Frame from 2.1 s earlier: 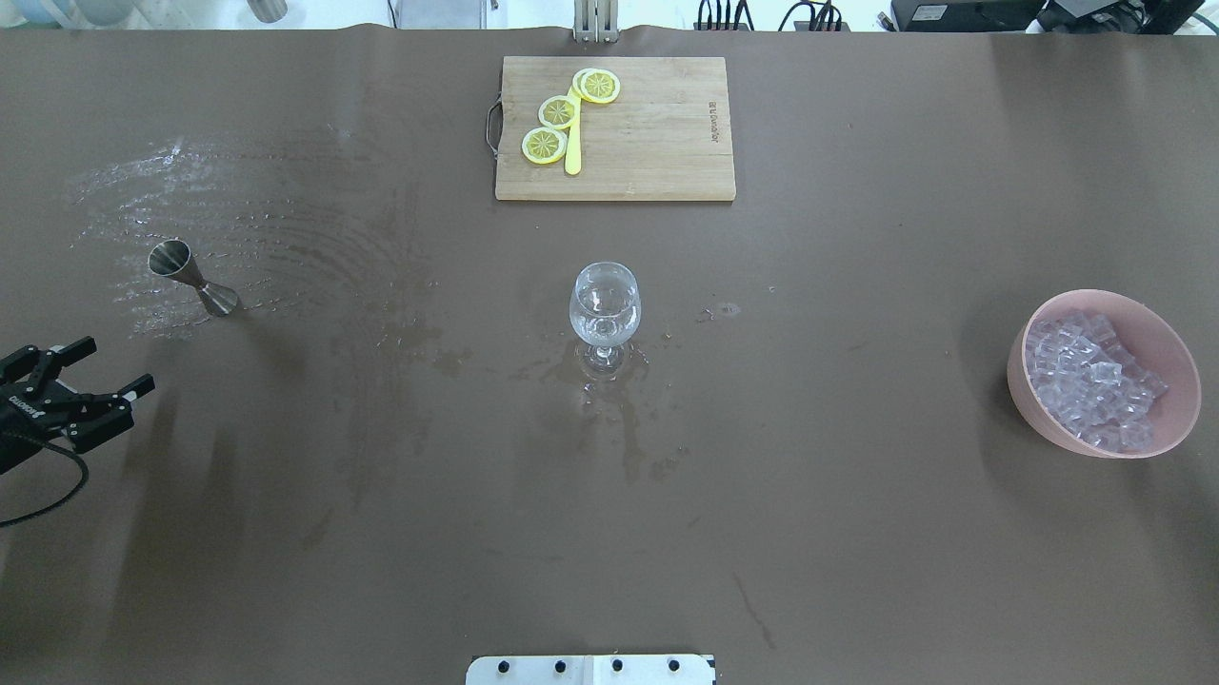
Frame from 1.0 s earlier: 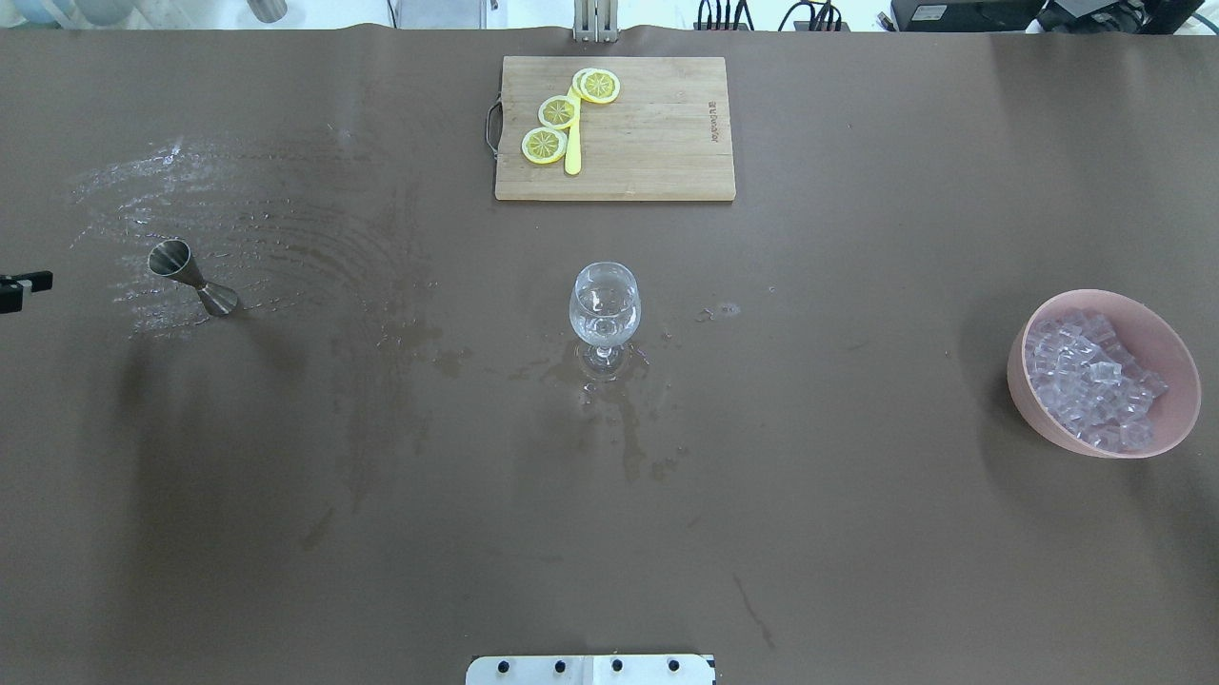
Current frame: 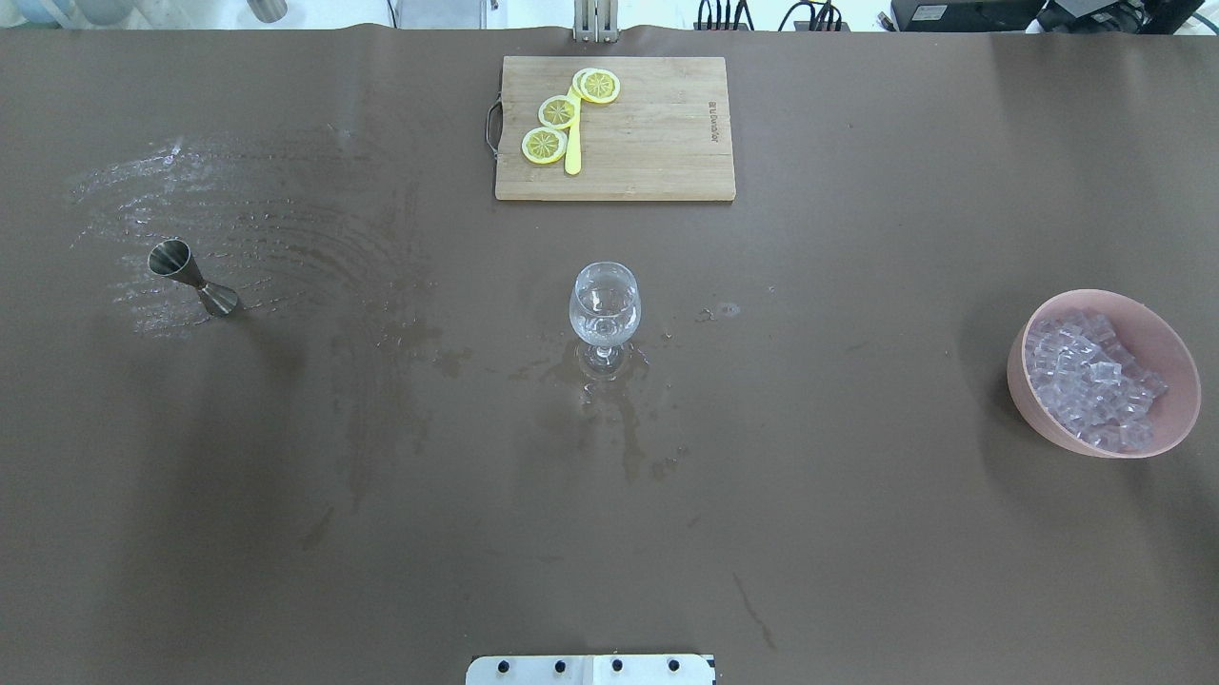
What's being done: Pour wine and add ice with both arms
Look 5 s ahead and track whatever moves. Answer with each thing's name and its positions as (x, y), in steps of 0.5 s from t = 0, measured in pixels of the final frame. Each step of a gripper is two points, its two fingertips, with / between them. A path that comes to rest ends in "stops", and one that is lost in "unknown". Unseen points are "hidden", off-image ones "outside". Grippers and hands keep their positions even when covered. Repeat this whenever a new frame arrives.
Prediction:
robot's right gripper: outside outside outside outside outside (1207, 258)/outside (1115, 297)/(1200, 307) (1066, 319)/(1145, 329) (1065, 336)/(1134, 343) (1070, 357)/(1133, 363) (1083, 369)/(1122, 373)

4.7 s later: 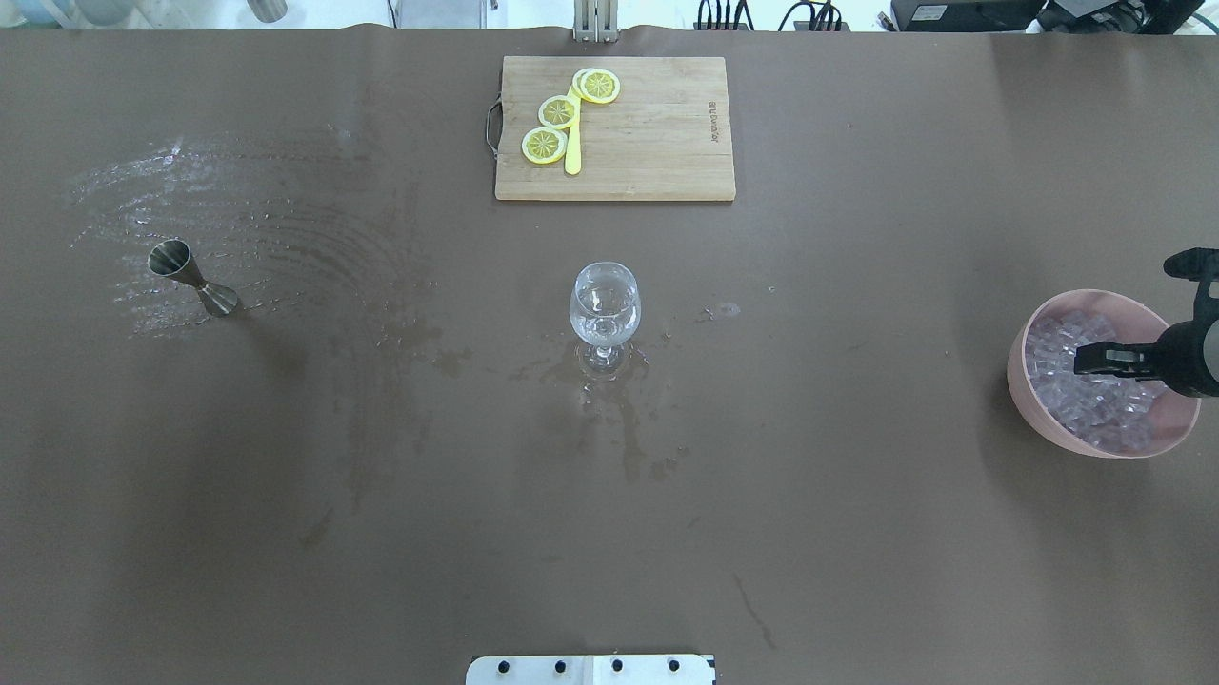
clear ice cube: (1088, 371) (1088, 371) (1088, 371) (1088, 371) (1085, 371) (1085, 371) (1076, 355) (1057, 323) (1037, 291) (986, 248) (886, 221)
robot's right gripper: (1072, 362)/(1132, 368) (1093, 372)/(1109, 373) (1099, 371)/(1100, 371) (1085, 369)/(1109, 371) (1074, 370)/(1136, 375) (1077, 372)/(1129, 377) (1083, 372)/(1107, 375) (1074, 358)/(1095, 360) (1042, 305)/(1063, 305) (949, 232)/(970, 234) (835, 206)/(859, 210)

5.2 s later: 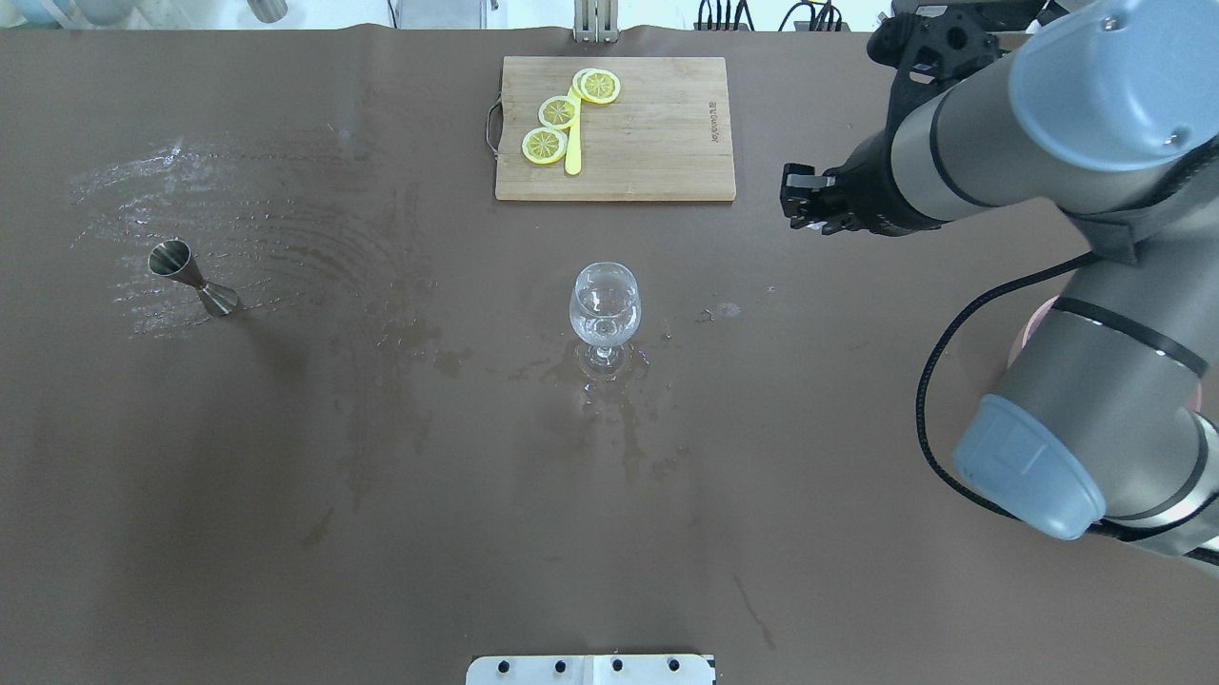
clear ice cube: (813, 225) (716, 256) hidden hidden hidden hidden hidden hidden (604, 306) stops
robot's right gripper: (792, 218)/(817, 222) (702, 251)/(728, 257) (619, 266)/(644, 272) (595, 283)/(620, 289) (591, 289)/(615, 295) (581, 286)/(605, 291) (591, 285)/(615, 291) (593, 279)/(620, 284) (567, 257)/(644, 274) (621, 166)/(715, 189) (859, 81)/(954, 91)

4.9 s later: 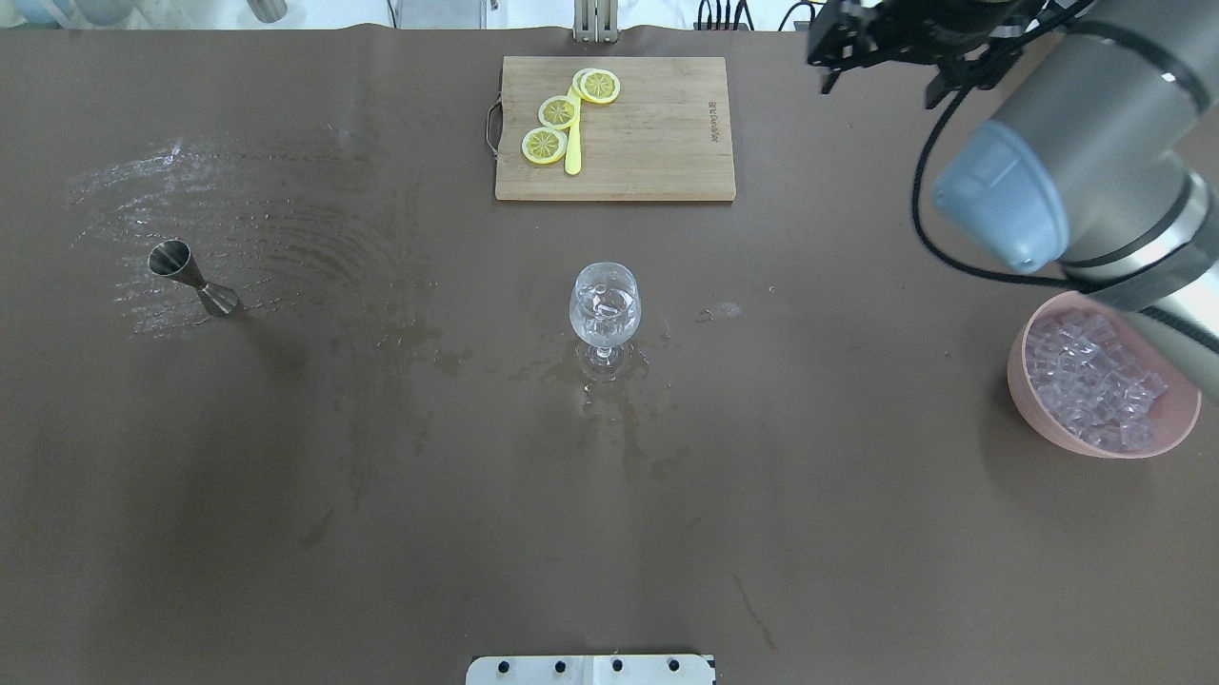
robot's right gripper: (830, 86)/(924, 98) (1104, 110)/(1195, 99) outside outside outside outside outside outside stops

